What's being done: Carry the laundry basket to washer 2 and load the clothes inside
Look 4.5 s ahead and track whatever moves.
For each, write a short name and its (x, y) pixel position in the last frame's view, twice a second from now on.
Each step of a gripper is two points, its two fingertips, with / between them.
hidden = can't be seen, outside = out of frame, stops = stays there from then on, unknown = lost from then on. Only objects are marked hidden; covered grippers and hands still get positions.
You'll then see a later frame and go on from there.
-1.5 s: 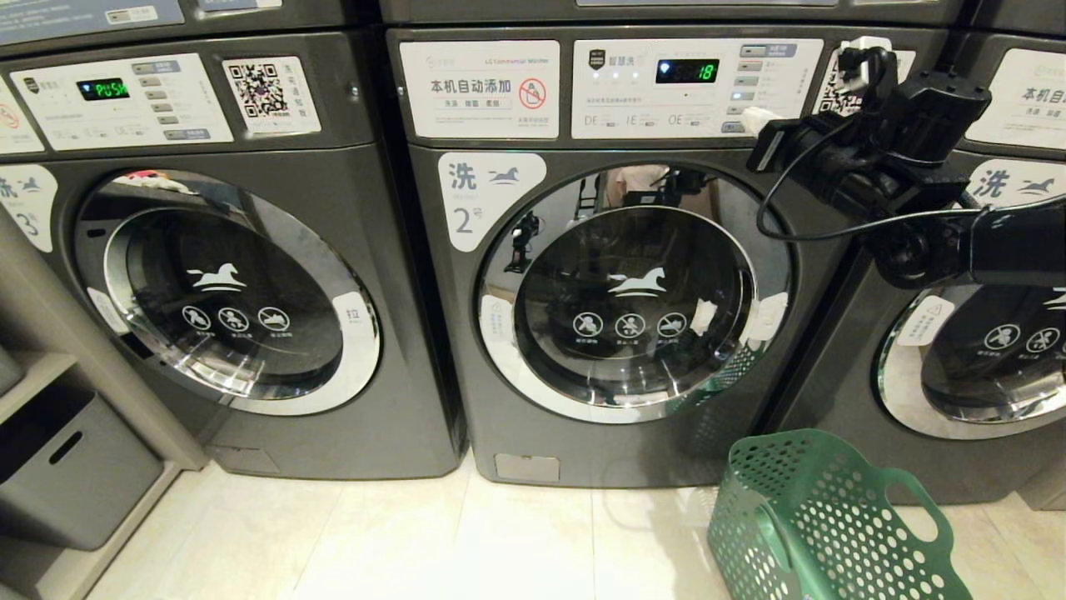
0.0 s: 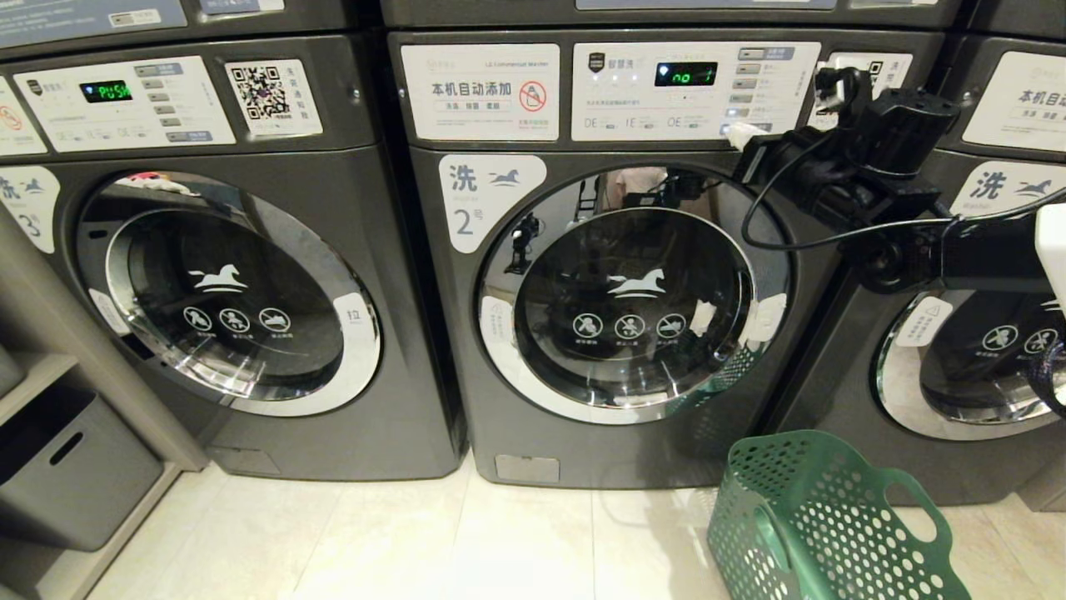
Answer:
robot's right gripper: (739, 131)/(741, 131) (747, 117)/(749, 118) (754, 155)/(756, 155) (789, 212)/(792, 212) (897, 368)/(900, 367) (986, 590)/(989, 589) outside outside outside outside

